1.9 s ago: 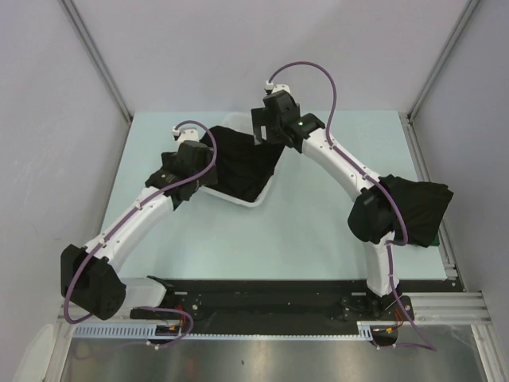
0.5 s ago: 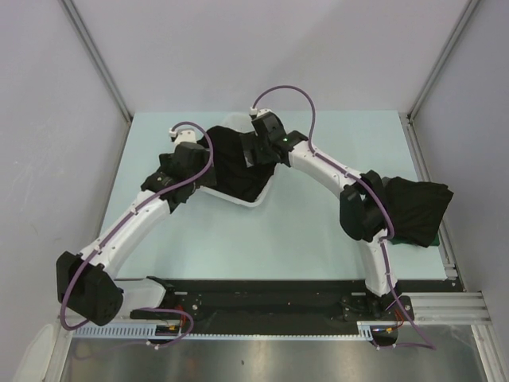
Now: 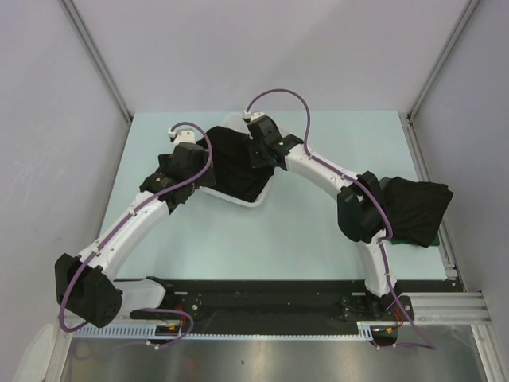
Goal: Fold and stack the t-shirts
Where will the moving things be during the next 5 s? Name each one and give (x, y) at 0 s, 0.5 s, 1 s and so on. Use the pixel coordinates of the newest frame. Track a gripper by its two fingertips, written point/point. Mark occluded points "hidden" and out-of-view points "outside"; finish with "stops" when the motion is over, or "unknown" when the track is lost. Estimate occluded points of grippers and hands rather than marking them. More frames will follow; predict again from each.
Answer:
black t-shirt: (237, 154) (239, 153) (268, 139) (325, 177) (347, 199) (332, 206) (317, 212) stops
white plastic laundry basket: (243, 160) (243, 160) (243, 160) (243, 160) (243, 160) (243, 160) (243, 160) (240, 159) (229, 162) (197, 163) (167, 184)
heap of black clothes: (238, 169) (238, 169) (238, 169) (238, 169) (237, 168) (236, 168) (236, 167) (231, 166) (222, 169) (192, 168) (161, 193)
robot's left gripper: (177, 178)/(206, 174) (179, 178)/(207, 174) (185, 178)/(213, 176) (194, 172)/(220, 170) (195, 172)/(221, 170) (195, 171)/(221, 169) (192, 174)/(217, 172) (180, 174)/(207, 171) (176, 180)/(203, 177) (172, 183)/(199, 181) (171, 183)/(199, 180)
robot's right gripper: (254, 161)/(254, 161) (258, 141)/(258, 141) (331, 77)/(331, 77) (367, 104)/(367, 104) (303, 164)/(303, 164) (284, 173)/(291, 172) (279, 163)/(290, 162) (272, 163)/(281, 162) (269, 153)/(269, 153) (232, 149)/(232, 149) (201, 167)/(201, 167)

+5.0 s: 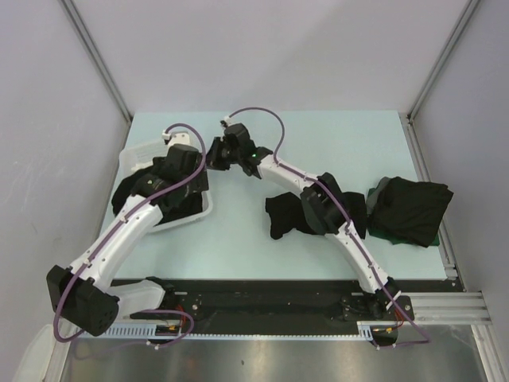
white plastic laundry basket: (165, 185) (165, 196) (182, 187) (190, 183) (190, 183) (186, 179) (170, 178) (147, 186) (136, 194) (130, 201) (126, 208)
heap of black clothes: (159, 194) (158, 206) (177, 198) (187, 194) (187, 194) (180, 188) (162, 187) (139, 197) (127, 205) (121, 212) (116, 218)
robot's left gripper: (172, 182)/(199, 179) (174, 184)/(201, 180) (181, 193)/(206, 190) (197, 188)/(220, 187) (225, 179)/(243, 180) (226, 184)/(226, 184) (202, 185)/(202, 184) (185, 190)/(186, 190) (171, 206)/(173, 206) (165, 212)/(167, 212) (163, 211)/(179, 208)
robot's right gripper: (199, 168)/(200, 168) (201, 177)/(204, 178) (254, 146)/(256, 147) (254, 157)/(257, 158) (276, 140)/(280, 141) (282, 145)/(286, 146) (279, 146)/(282, 146) (281, 146)/(285, 147) (280, 141)/(284, 142) stops

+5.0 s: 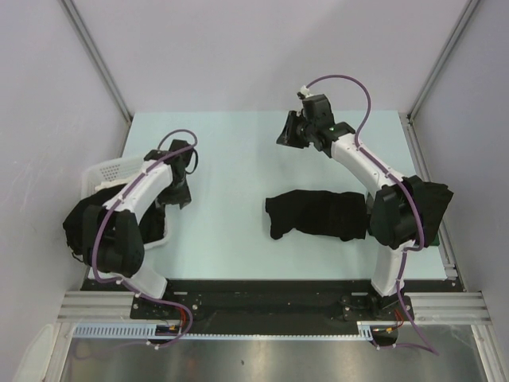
white plastic laundry basket: (126, 208) (126, 208) (126, 208) (126, 208) (125, 211) (119, 229) (116, 234) stops
heap of black clothes: (116, 218) (116, 218) (116, 218) (116, 218) (115, 221) (109, 238) (107, 244) stops
robot's left gripper: (163, 210)/(179, 208) (170, 185)/(186, 183) (161, 164)/(177, 160) (151, 169)/(162, 167) (161, 169)/(161, 169) (159, 187)/(159, 187) (155, 195)/(164, 194) (152, 188)/(171, 185) (183, 171)/(206, 169) (235, 186)/(256, 187) (257, 198)/(277, 201)
robot's right gripper: (278, 142)/(282, 142) (281, 144)/(285, 145) (290, 146)/(294, 147) (290, 146)/(294, 147) (289, 145)/(293, 146) (282, 141)/(286, 142) (278, 142)/(282, 143) (282, 144)/(287, 144) (294, 138)/(312, 136) (307, 148)/(335, 145) (314, 144)/(343, 142)

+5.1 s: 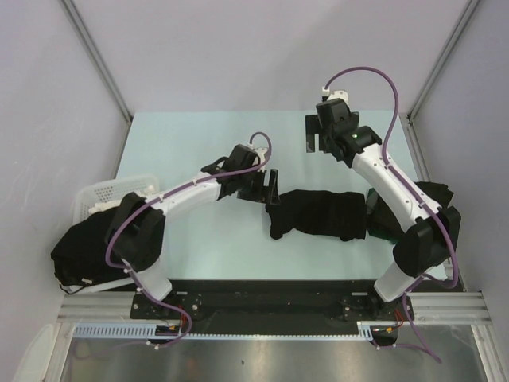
black t-shirt: (315, 213) (315, 213) (311, 210) (284, 204) (269, 200) (261, 197) (260, 192) (262, 171) (267, 155) (268, 151) (262, 155)
robot's left gripper: (259, 199)/(279, 202) (267, 204)/(281, 208) (273, 188)/(273, 188) (237, 180)/(237, 180) (218, 170)/(218, 170) (217, 172)/(217, 172) (217, 173)/(217, 173) (214, 134)/(214, 134) (198, 115)/(198, 115) (205, 142)/(205, 142) (192, 148)/(192, 148)
robot's right gripper: (314, 144)/(343, 142) (319, 142)/(349, 140) (319, 143)/(348, 141) (319, 162)/(347, 162) (313, 175)/(339, 177) (301, 180)/(323, 183) (301, 184)/(301, 184) (309, 131)/(309, 131) (330, 108)/(330, 108) (333, 130)/(333, 130) (344, 136)/(345, 136)

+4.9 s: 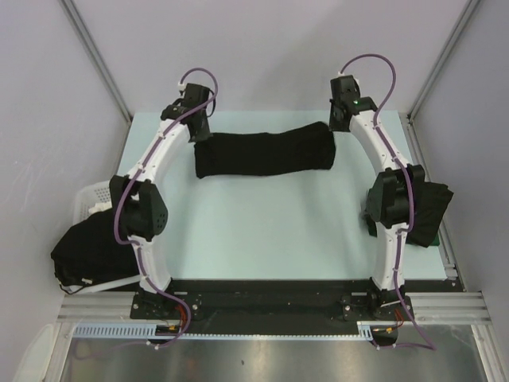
black t-shirt: (266, 153) (247, 163) (243, 167) (243, 167) (243, 167) (243, 167) (243, 167) (243, 167) (245, 166) (268, 161) (273, 160)
robot's left gripper: (199, 139)/(199, 139) (182, 154)/(186, 153) (174, 152)/(193, 149) (177, 155)/(194, 152) (180, 154)/(198, 151) (184, 156)/(202, 152) (188, 155)/(206, 152) (190, 153)/(208, 150) (188, 153)/(206, 150) (195, 146)/(212, 143) (205, 147)/(221, 144)
robot's right gripper: (337, 129)/(341, 130) (344, 138)/(348, 139) (316, 128)/(321, 128) (289, 128)/(295, 129) (282, 127)/(288, 128) (283, 126)/(290, 127) (286, 130)/(293, 131) (286, 133)/(292, 134) (290, 136)/(290, 136) (328, 137)/(328, 137) (333, 141)/(333, 141)

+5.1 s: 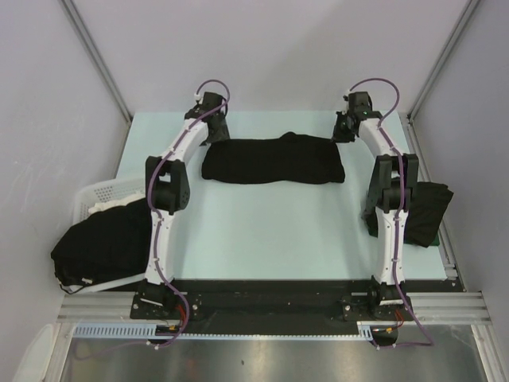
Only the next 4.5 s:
black t-shirt: (273, 160) (273, 160) (273, 160) (273, 160) (272, 159) (258, 131) (251, 115) (247, 107) (247, 90) (257, 112)
robot's left gripper: (207, 144)/(223, 140) (214, 133)/(228, 127) (209, 135)/(223, 128) (215, 141)/(218, 139) (214, 140)/(214, 140) (196, 100)/(196, 100) (180, 83)/(180, 83) (183, 74)/(183, 74) (159, 37)/(159, 37) (188, 69)/(188, 69)
robot's right gripper: (332, 141)/(332, 141) (331, 145)/(331, 145) (330, 146)/(330, 146) (330, 147)/(330, 147) (329, 138)/(329, 138) (326, 101)/(326, 101) (343, 70)/(343, 70) (346, 61)/(346, 61) (363, 24)/(363, 24) (358, 59)/(358, 59)

